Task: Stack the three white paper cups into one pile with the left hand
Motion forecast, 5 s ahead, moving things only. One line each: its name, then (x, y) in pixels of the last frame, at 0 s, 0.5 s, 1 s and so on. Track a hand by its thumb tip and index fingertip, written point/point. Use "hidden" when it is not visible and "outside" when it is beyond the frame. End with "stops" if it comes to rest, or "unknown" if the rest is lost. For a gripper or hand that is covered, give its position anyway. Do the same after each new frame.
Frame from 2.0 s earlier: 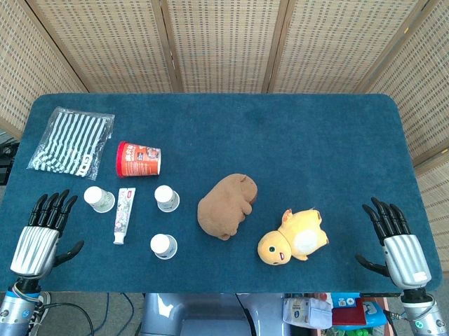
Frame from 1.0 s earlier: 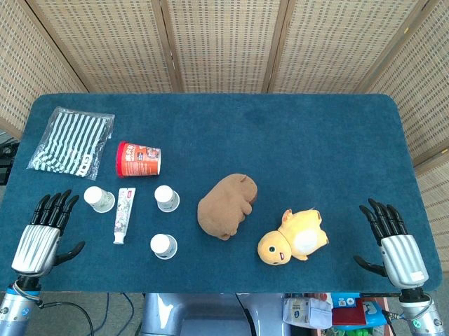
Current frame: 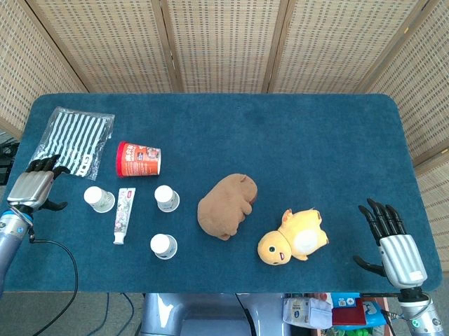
white paper cup: (100, 200) (100, 200) (100, 200) (101, 199) (106, 196) (133, 190) (158, 188) (160, 192) (166, 197) stops
left robot hand: (67, 204)/(69, 171) (80, 207)/(85, 176) (90, 210)/(96, 181) (96, 207)/(100, 184) (100, 205)/(105, 182) (126, 200)/(132, 175) (150, 197)/(157, 173) (154, 200)/(160, 178) (159, 203)/(169, 174) (156, 206)/(173, 161) (147, 239)/(169, 198)
right robot hand: (354, 257)/(359, 207) (355, 257)/(362, 206) (357, 256)/(363, 205) (357, 255)/(364, 204) (357, 255)/(364, 204) (358, 255)/(365, 204) (361, 254)/(370, 202) stops

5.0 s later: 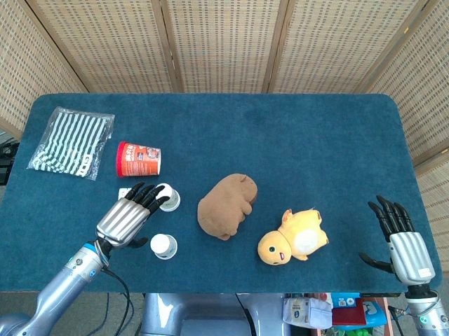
white paper cup: (163, 246) (163, 246) (163, 246) (163, 246) (162, 243) (158, 224) (155, 192) (163, 192) (162, 192) (166, 195) (166, 196)
left robot hand: (147, 239)/(169, 198) (140, 261)/(161, 227) (148, 258)/(167, 227) (153, 256)/(169, 230) (154, 252)/(166, 230) (148, 235)/(160, 212) (146, 203)/(154, 179) (155, 202)/(164, 178) (155, 202)/(163, 178) (149, 200)/(162, 158) (126, 220)/(135, 174)
right robot hand: (359, 253)/(369, 203) (363, 251)/(373, 201) (362, 251)/(373, 201) (363, 251)/(374, 200) (363, 251)/(375, 200) (363, 251)/(375, 200) (363, 251)/(374, 200) (366, 249)/(379, 198) (366, 249)/(379, 198) (365, 250)/(378, 199) (361, 251)/(371, 200)

